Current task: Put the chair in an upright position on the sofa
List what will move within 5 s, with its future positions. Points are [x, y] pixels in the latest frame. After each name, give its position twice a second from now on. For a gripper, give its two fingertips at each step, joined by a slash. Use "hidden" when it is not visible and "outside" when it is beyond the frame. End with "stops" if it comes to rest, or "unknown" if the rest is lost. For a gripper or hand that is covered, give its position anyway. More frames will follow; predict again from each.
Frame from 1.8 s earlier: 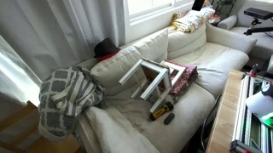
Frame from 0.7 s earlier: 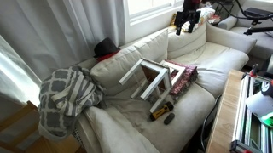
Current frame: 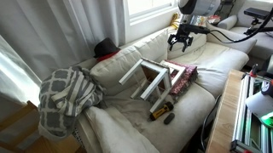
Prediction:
gripper: [182, 52]/[171, 51] [182, 52]/[170, 51] [185, 59]/[174, 58] [184, 59]/[173, 58] [182, 57]/[173, 57] [183, 60]/[177, 62] [183, 60]/[177, 63] [181, 63]/[176, 65] [179, 65]/[175, 67] [180, 65]/[176, 67] [181, 67]/[177, 69]

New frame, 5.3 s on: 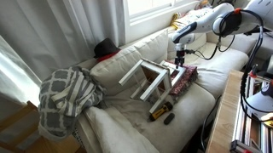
small white wooden chair: [154, 80] [154, 80] [154, 81] [153, 81] [151, 80] [148, 80] [147, 80] [145, 82] [144, 84] [141, 85] [139, 85]
gripper: [182, 68]/[178, 69] [181, 69]/[177, 70] [180, 70]/[176, 71] [179, 72]/[177, 72] [175, 70]/[175, 70] [173, 66]/[172, 66] [173, 64]/[173, 64] [173, 64]/[172, 64] [173, 65]/[172, 61] [166, 65]/[166, 59] [158, 62]/[158, 60]

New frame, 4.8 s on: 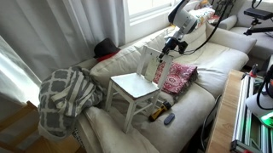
gripper: [160, 63]/[160, 59] [158, 60]/[157, 61] [161, 60]/[159, 63] [166, 61]/[165, 65] [168, 65]/[167, 66] [163, 62]/[162, 63] [158, 59]/[157, 60] [159, 57]/[158, 58] [162, 58]/[161, 58] [165, 59]/[162, 59] [168, 58]/[163, 56]

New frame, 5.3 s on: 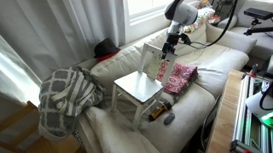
gripper: [168, 62]/[164, 60] [168, 55]/[165, 54] [166, 56]/[163, 56] [164, 60]/[162, 60] [164, 61]/[163, 61] [163, 60]/[163, 60] [159, 55]/[158, 56] [158, 57]/[158, 58] [158, 58]/[158, 59] [156, 57]/[157, 57] [154, 53]/[154, 54]

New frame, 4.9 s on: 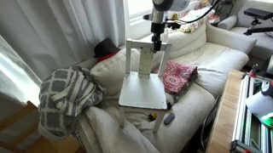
small white wooden chair: [144, 86] [150, 87] [151, 90] [150, 91] [146, 91] [142, 91] [141, 91] [139, 91] [136, 88] stops
gripper: [154, 54]/[155, 55] [153, 50]/[154, 51] [150, 54]/[152, 55] [146, 55]/[148, 56] [141, 55]/[143, 56] [135, 56]/[137, 58] [134, 57]/[136, 59] [124, 48]/[129, 54] [120, 42]/[128, 51] [128, 38]/[134, 46] [145, 19]/[152, 22]

